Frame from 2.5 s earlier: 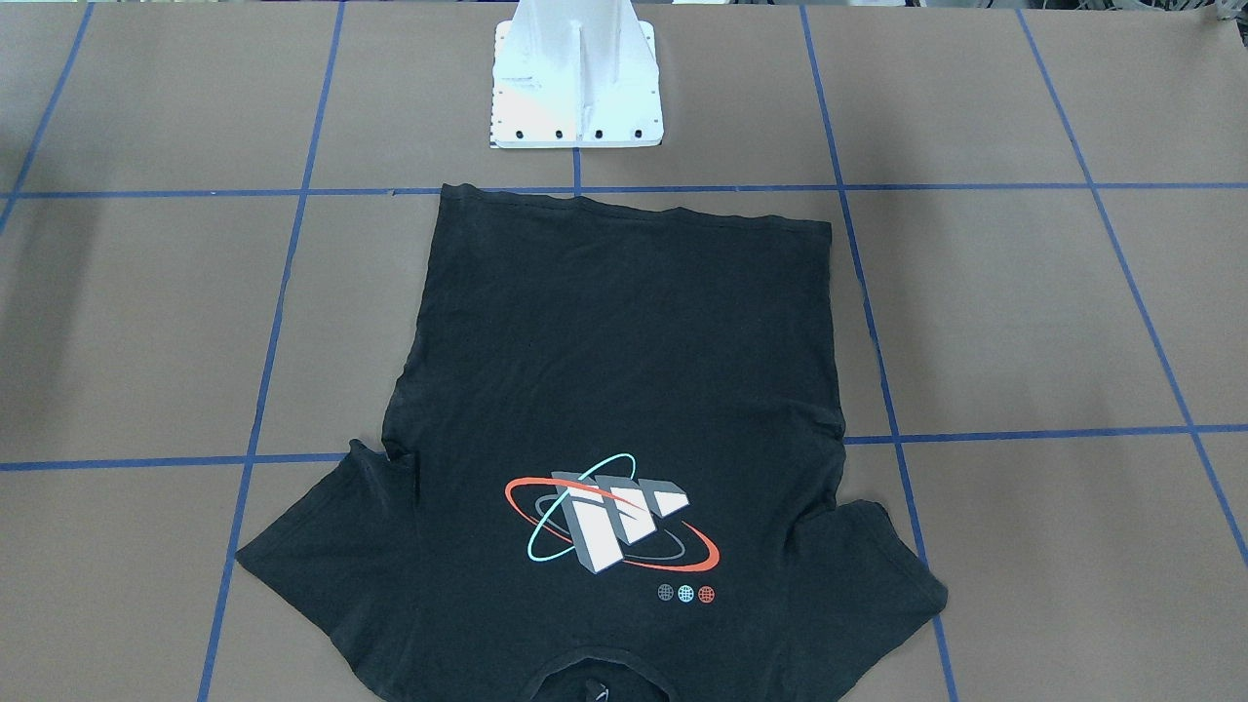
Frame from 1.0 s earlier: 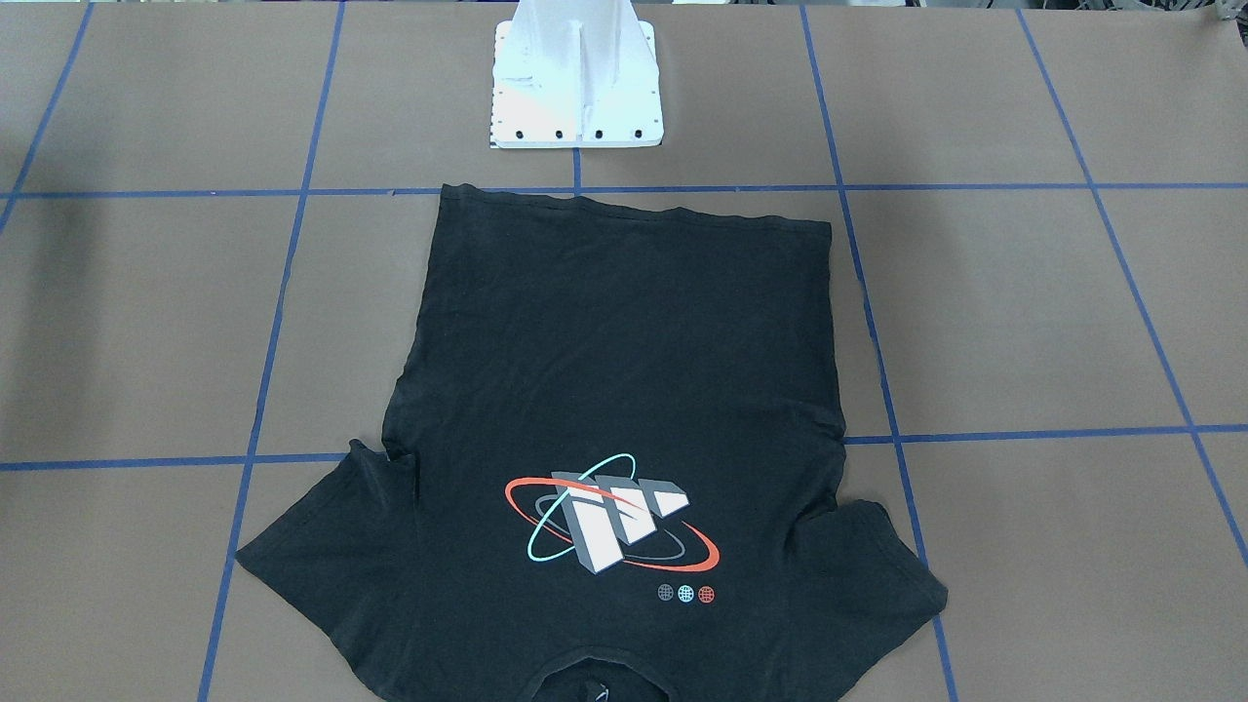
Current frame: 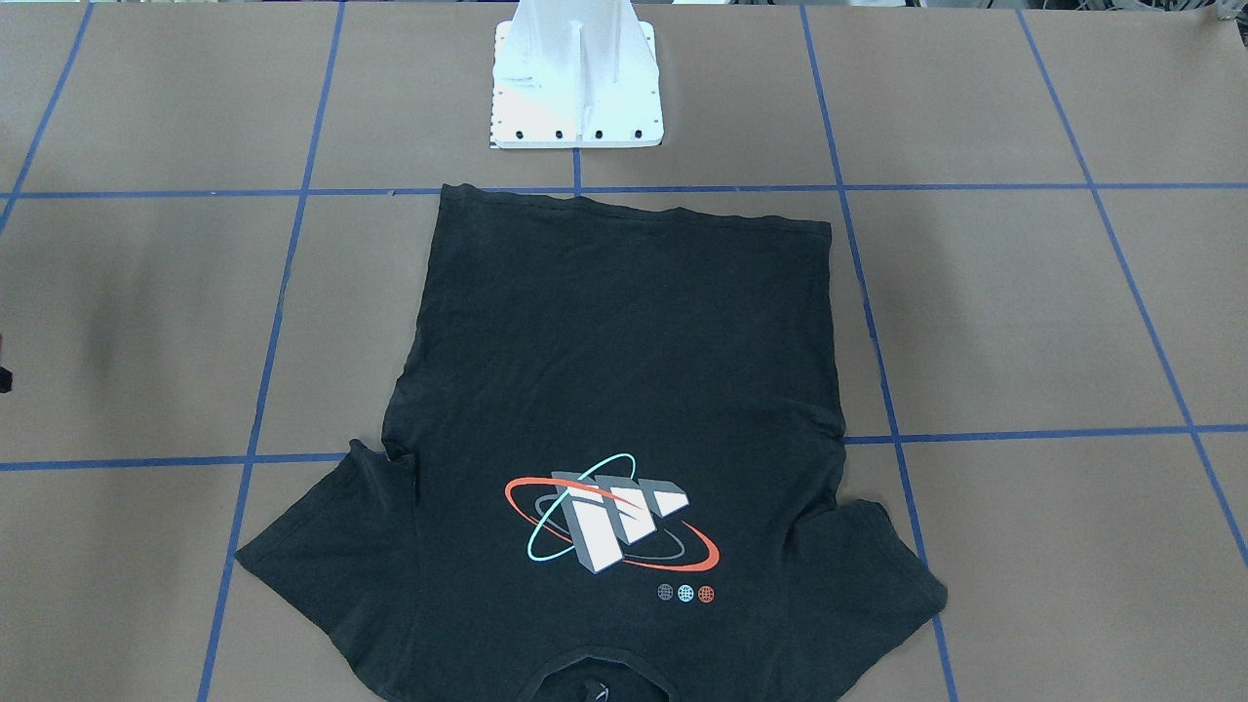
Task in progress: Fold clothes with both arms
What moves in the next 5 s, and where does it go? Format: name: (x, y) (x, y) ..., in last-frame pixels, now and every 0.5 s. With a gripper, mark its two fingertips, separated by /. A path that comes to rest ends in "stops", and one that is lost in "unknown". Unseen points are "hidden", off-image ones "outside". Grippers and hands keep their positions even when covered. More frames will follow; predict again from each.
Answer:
robot's right gripper: (1, 384)/outside (155, 465)/(64, 492) (242, 543)/(160, 563) (290, 555)/(217, 571) (284, 556)/(225, 568) (276, 559)/(234, 568) (259, 564)/(258, 564) (272, 564)/(271, 564) (358, 562)/(358, 562) (469, 549)/(469, 549) (517, 548)/(516, 548)

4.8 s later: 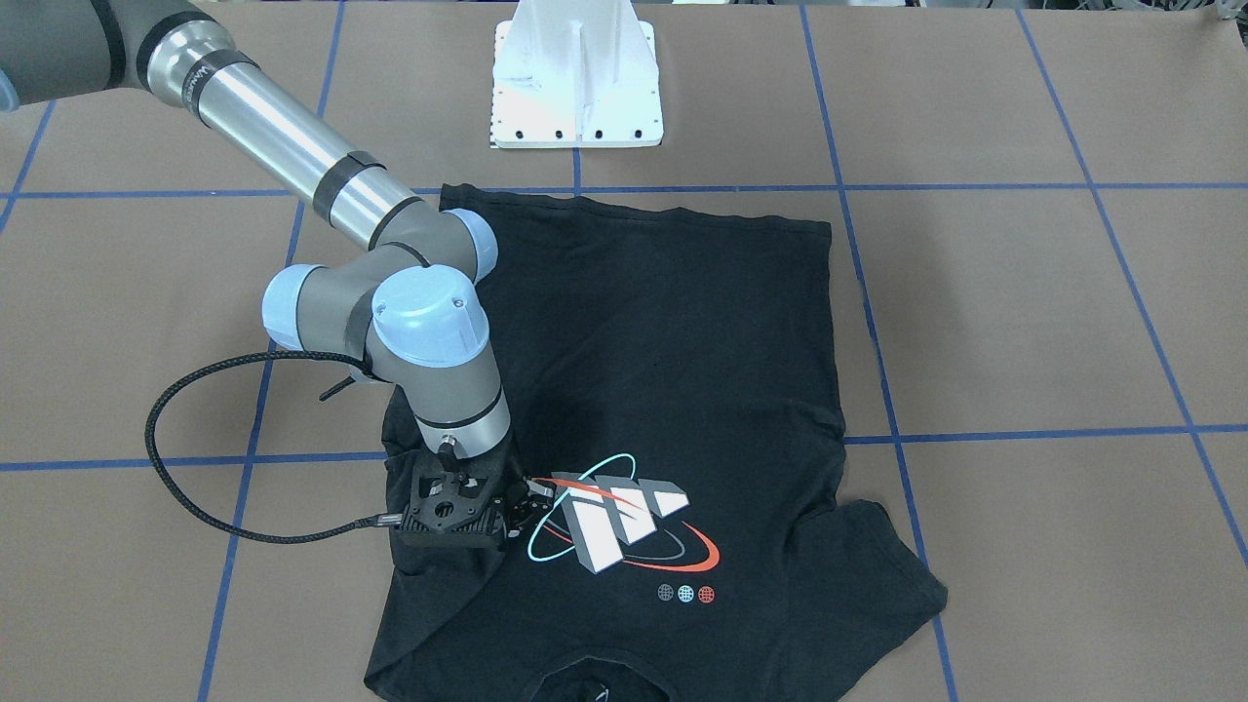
robot's left gripper: outside outside outside outside/(1237, 416) (1172, 522)/(1093, 505) (1044, 567)/(971, 560) (1003, 586)/(933, 587) (973, 592)/(907, 592) (952, 596)/(915, 595) (955, 596)/(921, 596) (939, 598)/(935, 598)
robot's right gripper: (506, 546)/(506, 546) (524, 552)/(524, 552) (545, 549)/(509, 548) (547, 497)/(464, 497) (371, 480)/(278, 492) (175, 486)/(75, 511) (128, 479)/(29, 507) (129, 480)/(31, 508) (132, 481)/(34, 508) stops

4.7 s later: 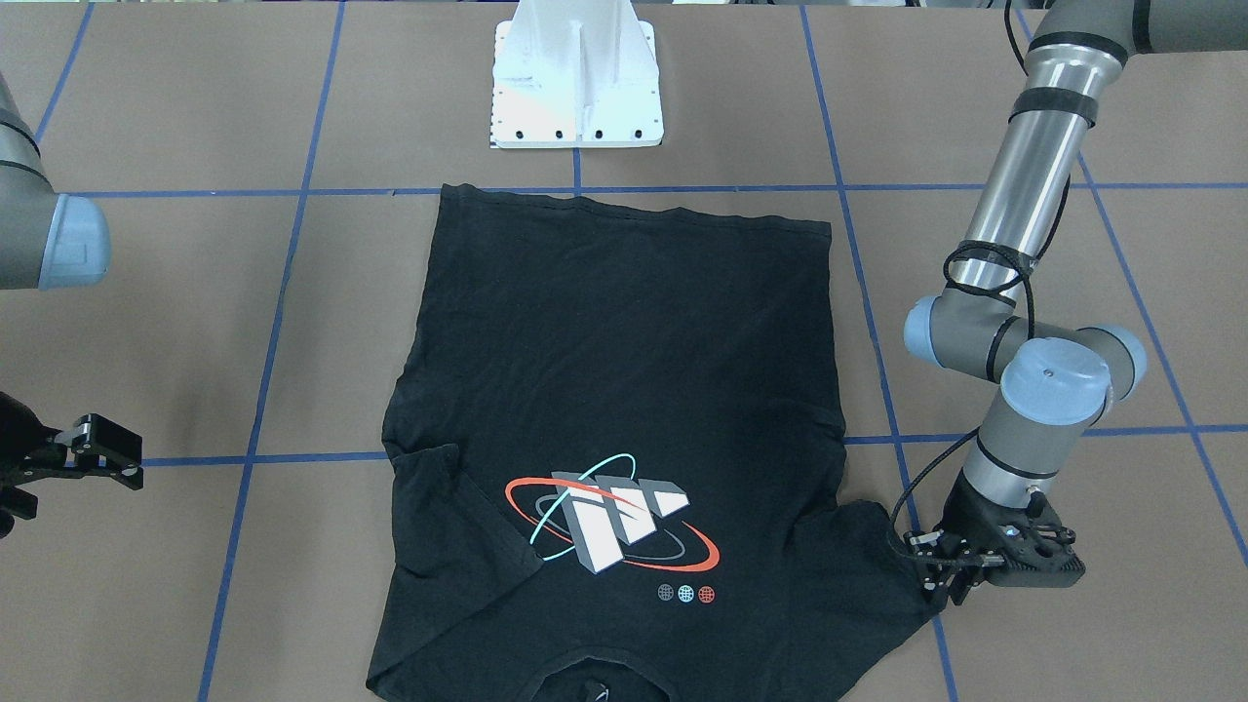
robot's left gripper: (953, 597)/(924, 596) (936, 598)/(935, 598) (917, 598)/(917, 598) (817, 587)/(817, 587) (728, 585)/(727, 585) (718, 587)/(717, 588) (748, 536)/(698, 540) (835, 433)/(768, 422) (864, 337)/(803, 318) (857, 275)/(800, 254) (850, 250)/(797, 229)
robot's right gripper: (139, 482)/(41, 509) (140, 482)/(42, 509) (147, 482)/(49, 508) (152, 481)/(56, 507) (154, 480)/(58, 506) (158, 479)/(62, 505) (204, 472)/(112, 492) (318, 397)/(234, 407) (378, 260)/(305, 268) (417, 168)/(351, 174) (433, 151)/(369, 156)

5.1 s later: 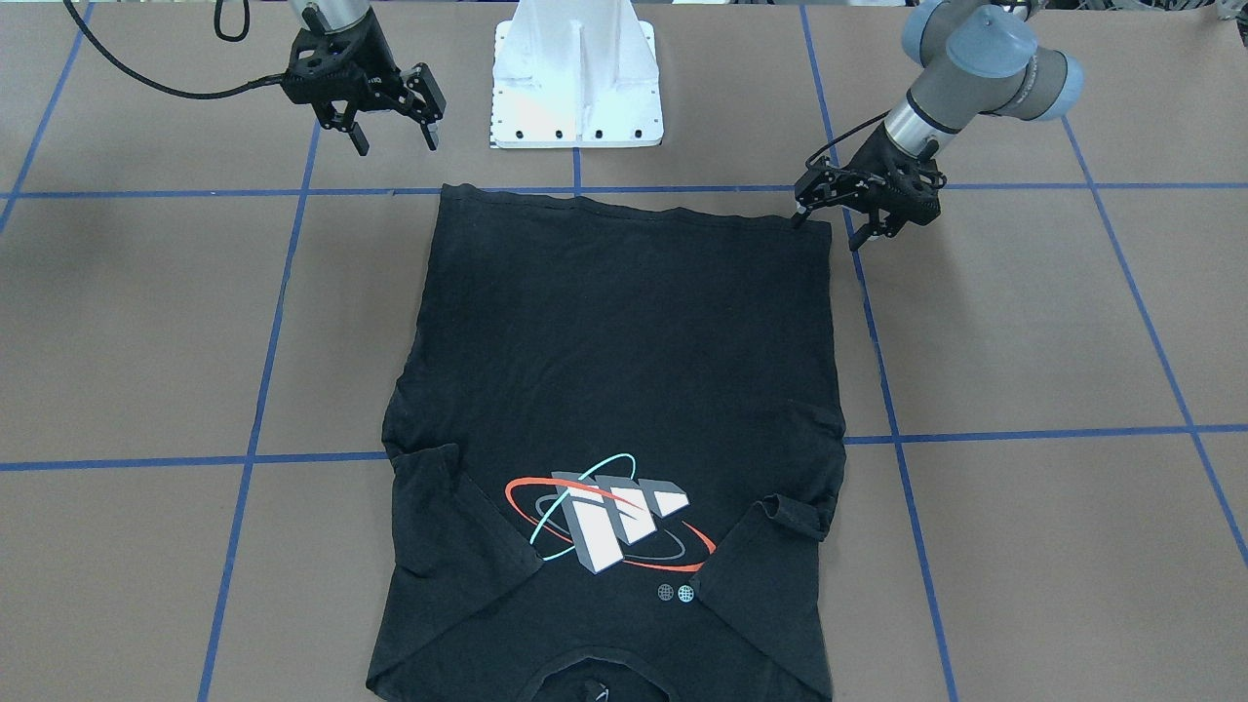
robot's left gripper: (848, 248)/(795, 227) (839, 243)/(792, 225) (841, 240)/(799, 224) (831, 237)/(806, 228) (822, 235)/(811, 231) (825, 233)/(809, 227) (838, 232)/(815, 224) (833, 231)/(812, 223) (831, 231)/(811, 223) (826, 229)/(815, 225) (817, 224)/(817, 224)

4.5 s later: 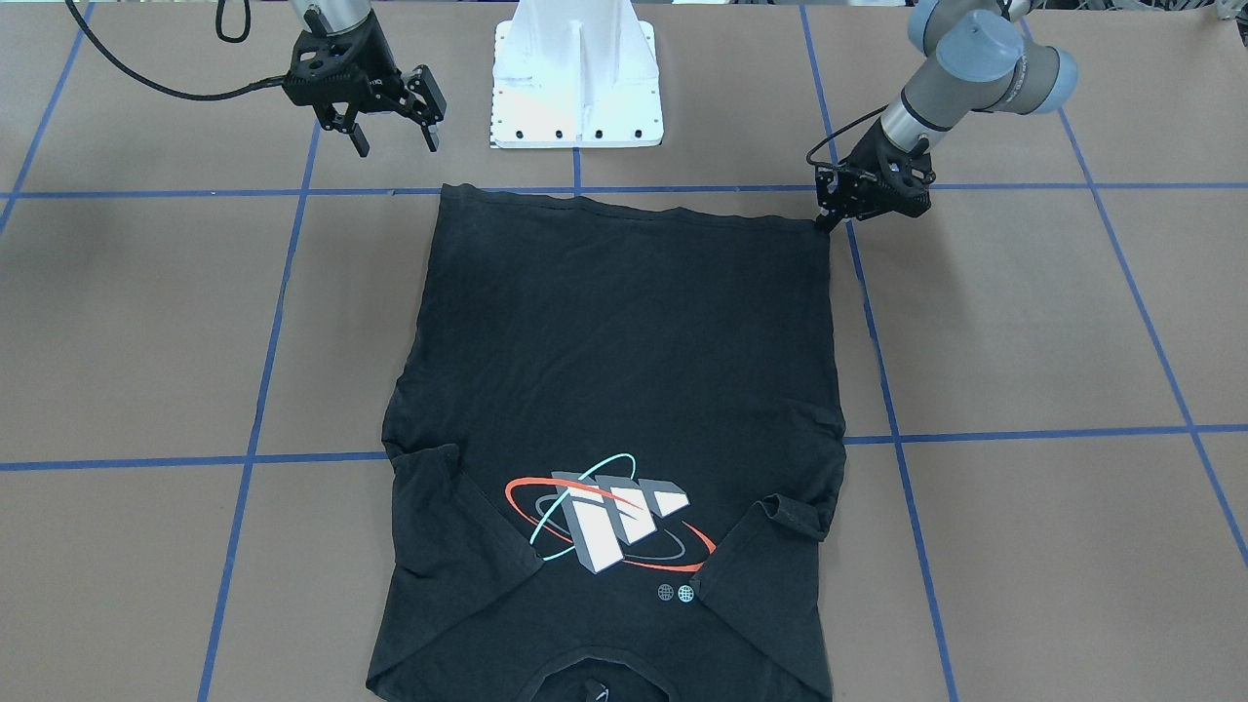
robot's right gripper: (434, 152)/(370, 157) (433, 159)/(369, 162) (448, 175)/(388, 174) (463, 186)/(411, 185) (460, 191)/(425, 190) (459, 192)/(433, 191) (459, 192)/(437, 192) stops

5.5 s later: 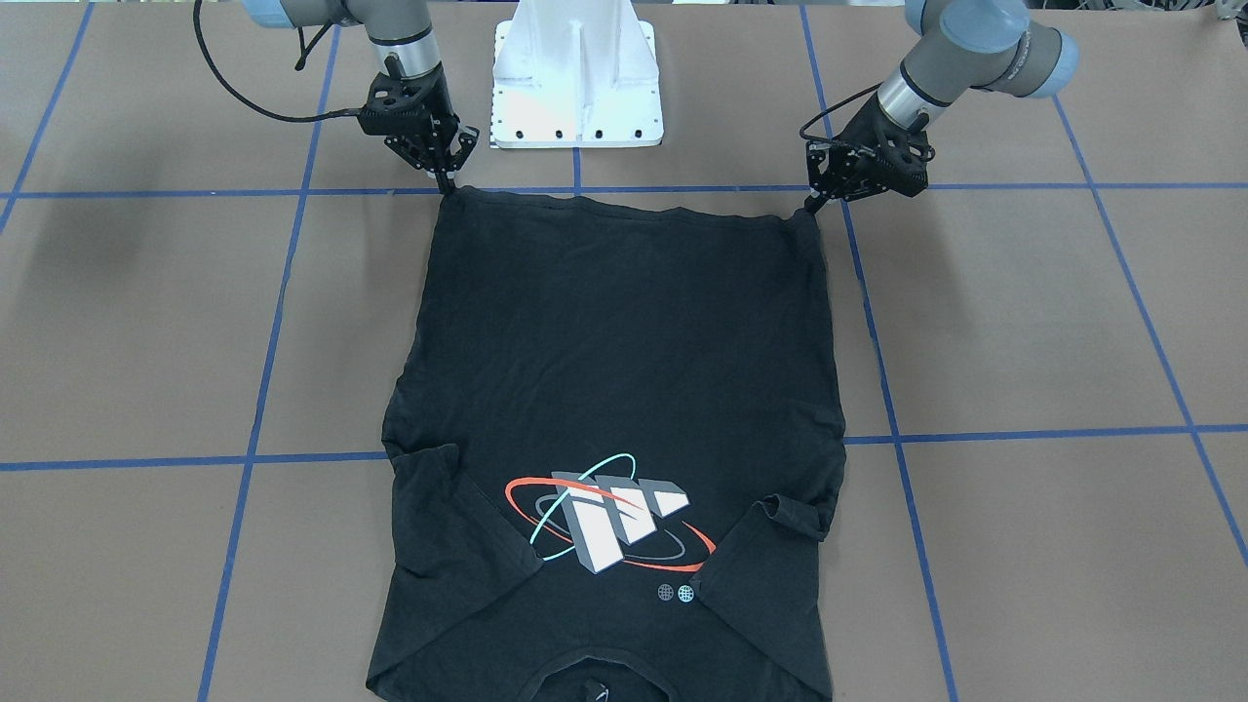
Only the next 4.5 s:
black printed T-shirt: (614, 458) (613, 400) (613, 342) (613, 328) (614, 356) (615, 380) (616, 395) (617, 399) stops
robot's left gripper: (808, 210)/(807, 210) (793, 163)/(793, 163) (780, 62)/(780, 62) (778, 0)/outside (789, 117)/(789, 117) (825, 211)/(824, 210) (840, 272)/(840, 272) (849, 370)/(848, 370) (864, 446)/(863, 446) (865, 461)/(865, 461)
robot's right gripper: (449, 195)/(447, 195) (445, 177)/(443, 177) (427, 85)/(425, 85) (418, 5)/(417, 5) (406, 131)/(405, 131) (387, 241)/(386, 241) (382, 308)/(380, 308) (386, 368)/(384, 368) (389, 441)/(388, 440) (375, 464)/(373, 463)

